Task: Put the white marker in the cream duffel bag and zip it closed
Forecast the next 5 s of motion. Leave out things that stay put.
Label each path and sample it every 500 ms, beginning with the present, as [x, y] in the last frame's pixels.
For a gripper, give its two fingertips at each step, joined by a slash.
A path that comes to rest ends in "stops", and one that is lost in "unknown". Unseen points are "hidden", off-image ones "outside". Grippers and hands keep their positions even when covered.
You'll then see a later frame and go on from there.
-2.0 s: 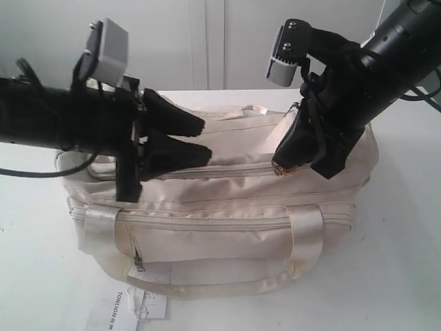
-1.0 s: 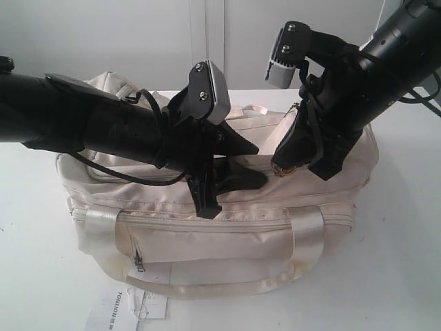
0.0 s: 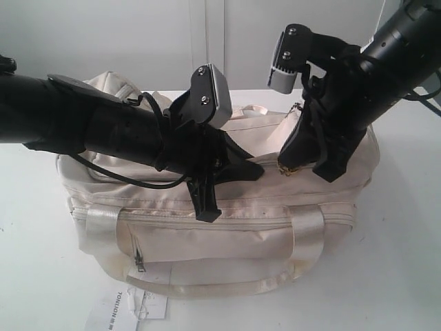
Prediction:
left gripper: [263, 171]/[258, 163] [263, 170]/[258, 163] [263, 168]/[258, 160] [265, 166]/[259, 159] [262, 165]/[257, 158] [260, 164]/[254, 157] [259, 163]/[253, 155] [260, 161]/[254, 153] [255, 166]/[249, 145] [284, 153]/[269, 115] [320, 144]/[302, 118]
right gripper: [284, 166]/[279, 161] [289, 165]/[285, 160] [299, 159]/[295, 152] [308, 153]/[304, 147] [316, 142]/[312, 135] [325, 130]/[320, 124] [324, 114]/[320, 108] [321, 104]/[316, 98] [323, 104]/[319, 98] [324, 107]/[320, 101] [323, 108]/[319, 102]

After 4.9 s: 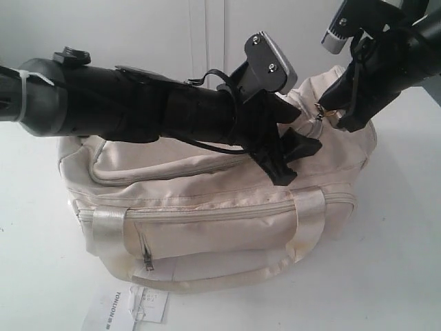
left gripper: [320, 145]/[300, 113] [317, 143]/[312, 136] [322, 139]/[317, 132] [325, 137]/[320, 129] [325, 139]/[320, 130] [317, 127]/[305, 109] [297, 96]/[272, 61] [252, 84]/[243, 55] [201, 80]/[202, 57] [142, 88]/[143, 72] [76, 106]/[78, 97]
right gripper: [323, 108]/[319, 102] [321, 108]/[317, 101] [319, 95]/[314, 88] [315, 84]/[311, 78] [309, 81]/[307, 75] [308, 75]/[306, 68] [314, 61]/[311, 52] [337, 78]/[332, 67] [353, 91]/[347, 78] [360, 96]/[354, 83] [369, 102]/[362, 89]

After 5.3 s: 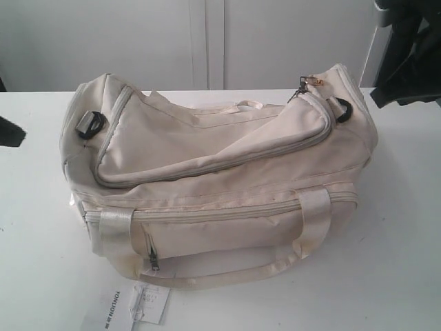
right gripper: [379, 107]/[371, 94] [399, 67]/[393, 55] [411, 38]/[407, 28] outside outside outside outside outside outside outside outside

